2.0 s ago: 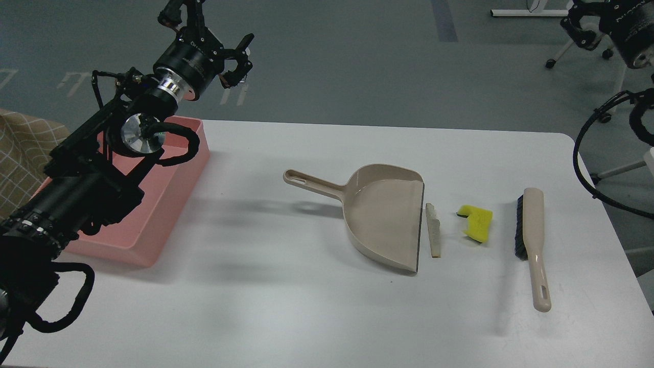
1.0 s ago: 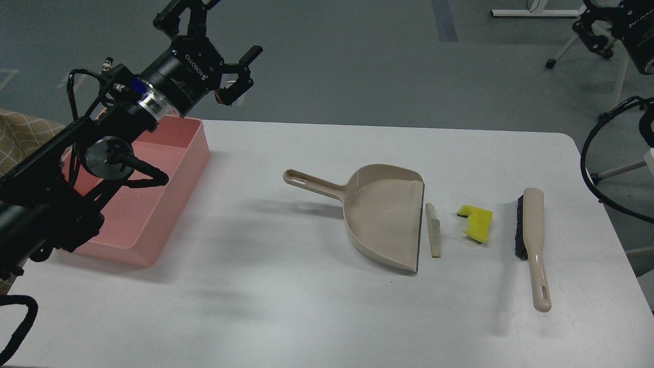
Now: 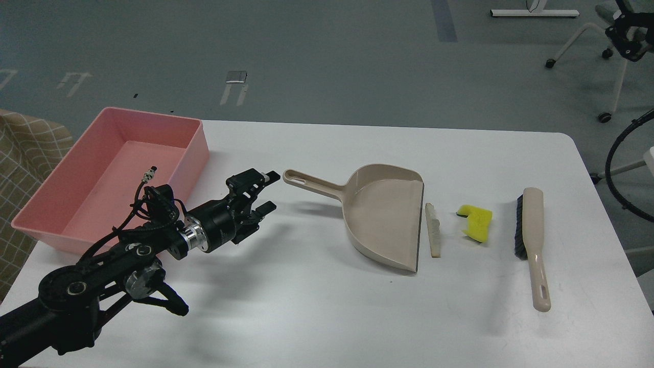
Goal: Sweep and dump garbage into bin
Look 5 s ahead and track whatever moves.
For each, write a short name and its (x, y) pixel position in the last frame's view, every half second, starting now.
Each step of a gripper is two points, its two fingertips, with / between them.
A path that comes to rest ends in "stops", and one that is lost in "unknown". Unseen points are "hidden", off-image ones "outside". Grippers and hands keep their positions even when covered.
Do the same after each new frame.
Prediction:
robot's left gripper: (277, 175)/(274, 203) (284, 170)/(280, 197) (293, 166)/(288, 193) (296, 168)/(294, 179) (299, 160)/(295, 181) (304, 152)/(300, 175) (309, 162)/(304, 183) (310, 171)/(308, 178) (310, 172)/(310, 172) stops
robot's right gripper: outside outside outside outside outside outside outside outside outside outside (591, 145)/(628, 163)

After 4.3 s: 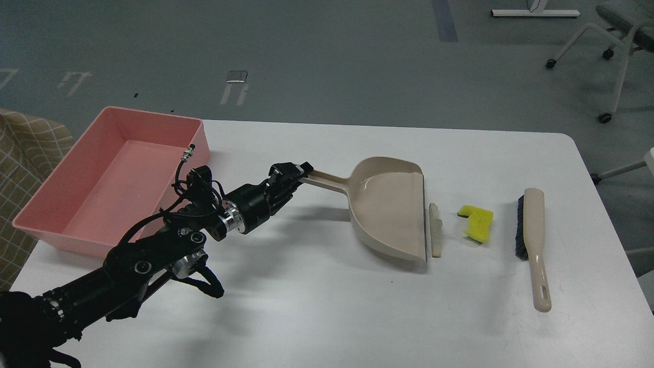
beige dustpan: (379, 203) (381, 208) (381, 214) (379, 218) (378, 219) (378, 220) (377, 220) (376, 220) (376, 219) (373, 209) (372, 161)
beige hand brush with black bristles: (532, 241) (532, 241) (532, 241) (532, 241) (532, 241) (532, 241) (528, 241) (502, 240) (452, 231) (454, 199) (515, 182)
yellow and green sponge piece: (476, 222) (476, 222) (476, 222) (476, 222) (476, 222) (476, 222) (476, 222) (463, 223) (419, 211) (389, 191) (390, 142)
triangular bread slice: (435, 230) (435, 230) (435, 230) (435, 230) (435, 230) (435, 230) (435, 230) (434, 230) (407, 227) (379, 217) (376, 173)
robot's left gripper: (308, 170)/(308, 170) (309, 169)/(309, 169) (311, 179)/(311, 179) (310, 184)/(310, 184) (306, 189)/(306, 189) (308, 189)/(308, 189) (306, 188)/(306, 188) (306, 189)/(306, 189) (306, 187)/(306, 187) (301, 174)/(301, 174) (306, 147)/(306, 147)
robot's right gripper: outside (617, 90)/(649, 114) (554, 230)/(594, 245) (534, 251)/(567, 263) (524, 266)/(551, 275) (521, 270)/(537, 276) (527, 276)/(527, 276) (505, 272)/(505, 272) (450, 260)/(450, 260) (414, 243)/(414, 243) (514, 202)/(514, 202)

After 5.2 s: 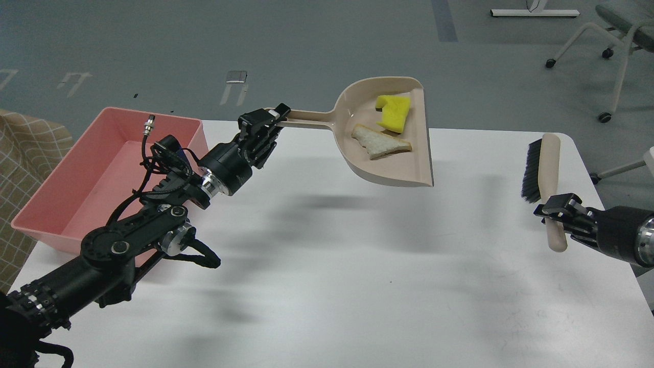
beige dustpan: (374, 130) (229, 54) (144, 74) (73, 107) (50, 130) (63, 127) (78, 116) (149, 48) (318, 117) (388, 201) (370, 209)
beige hand brush with black bristles: (548, 184) (550, 191) (549, 183) (549, 175) (548, 166) (550, 163) (548, 162) (554, 165) (575, 191) (565, 221) (562, 233)
yellow and green sponge piece: (393, 111) (238, 38) (151, 64) (98, 105) (104, 142) (171, 166) (174, 157) stops
triangular bread slice: (379, 143) (240, 73) (152, 97) (84, 132) (60, 158) (103, 159) (169, 176) stops
robot's left gripper: (282, 109)/(282, 109) (133, 51)/(133, 52) (0, 84)/(0, 84) outside outside outside outside outside (233, 82)/(233, 82) (318, 161)/(318, 161) (304, 162)/(299, 171)
robot's right gripper: (540, 214)/(540, 214) (542, 221)/(542, 221) (543, 207)/(543, 207) (543, 202)/(543, 202) (538, 194)/(538, 194) (537, 190)/(537, 190) (536, 190)/(536, 190) (543, 186)/(543, 186) (569, 220)/(569, 220) (563, 254)/(563, 254) (562, 266)/(562, 266)

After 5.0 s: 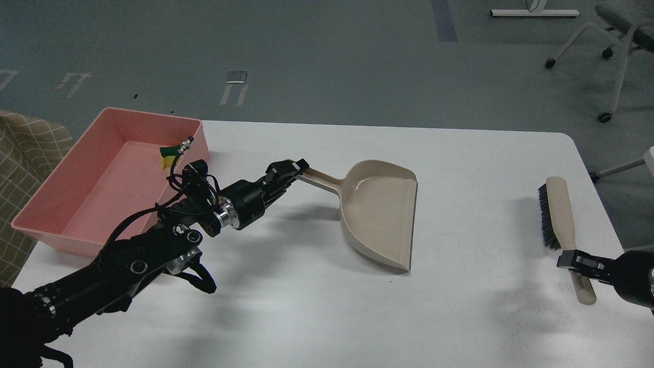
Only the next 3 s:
beige hand brush with black bristles: (562, 233) (544, 234) (524, 240) (520, 243) stops
robot's left gripper: (304, 163)/(300, 170) (297, 155)/(287, 174) (277, 148)/(266, 172) (234, 113)/(229, 143) (163, 3)/(185, 48) outside/(136, 30) outside/(134, 22)
robot's right gripper: (562, 266)/(562, 266) (546, 261)/(563, 268) (533, 244)/(561, 257) (563, 172)/(597, 195) outside outside/(556, 1) outside/(529, 23)

